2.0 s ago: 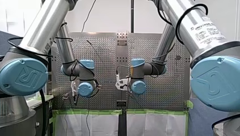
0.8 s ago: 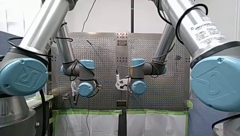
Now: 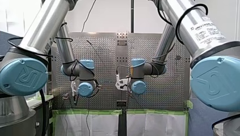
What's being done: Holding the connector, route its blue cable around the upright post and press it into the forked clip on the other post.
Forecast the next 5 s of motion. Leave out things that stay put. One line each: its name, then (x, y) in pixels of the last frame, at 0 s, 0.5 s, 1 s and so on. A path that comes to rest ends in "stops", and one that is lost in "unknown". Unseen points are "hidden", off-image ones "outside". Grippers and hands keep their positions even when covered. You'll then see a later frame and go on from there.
robot's left gripper: (94, 83) (94, 83) (94, 83) (94, 83) (94, 83) (94, 83) (94, 83) (94, 83) (94, 83) (93, 87) (92, 88)

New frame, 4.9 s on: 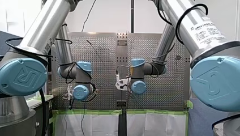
blue cable with connector: (85, 109) (85, 109) (86, 110) (89, 104) (87, 97) (81, 89) (78, 80) (81, 73) (76, 70) (72, 71) (78, 74)
robot's left gripper: (92, 88) (92, 88) (92, 88) (96, 77) (91, 69) (84, 59) (84, 46) (81, 32) (78, 23) (78, 23) (77, 30)
robot's right gripper: (129, 80) (126, 82) (124, 86) (125, 81) (125, 68) (123, 51) (123, 35) (126, 18) (124, 26) (122, 28) (119, 31)

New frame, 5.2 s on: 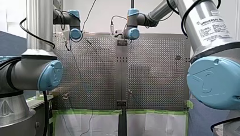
blue cable with connector: (81, 76) (81, 78) (80, 79) (81, 81) (84, 82) (86, 83) (88, 83) (86, 83) (85, 83) (89, 83) (90, 82)
robot's left gripper: (75, 32) (76, 38) (79, 46) (81, 50) (83, 50) (83, 51) (83, 50) (82, 51) (81, 52) (84, 51) (84, 55)
robot's right gripper: (118, 34) (117, 35) (116, 40) (117, 45) (117, 49) (118, 50) (118, 51) (119, 55) (122, 60) (127, 63) (129, 69)

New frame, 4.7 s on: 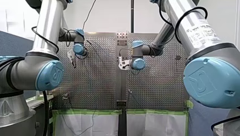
robot's right gripper: (129, 64) (129, 74) (132, 85) (135, 91) (140, 93) (145, 98) (146, 105) (146, 107) (146, 97) (146, 95) (145, 98)

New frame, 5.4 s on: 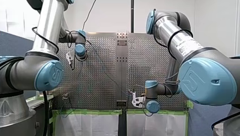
robot's left gripper: (82, 57) (82, 57) (81, 54) (83, 55) (83, 49) (74, 49) (65, 39) (68, 25) (75, 24) (78, 30) (78, 34)

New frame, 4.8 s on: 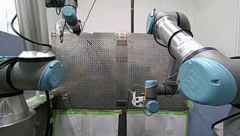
robot's left gripper: (78, 32) (77, 36) (77, 37) (77, 37) (81, 38) (86, 45) (89, 45) (92, 47) (92, 46) (91, 44) (92, 42)

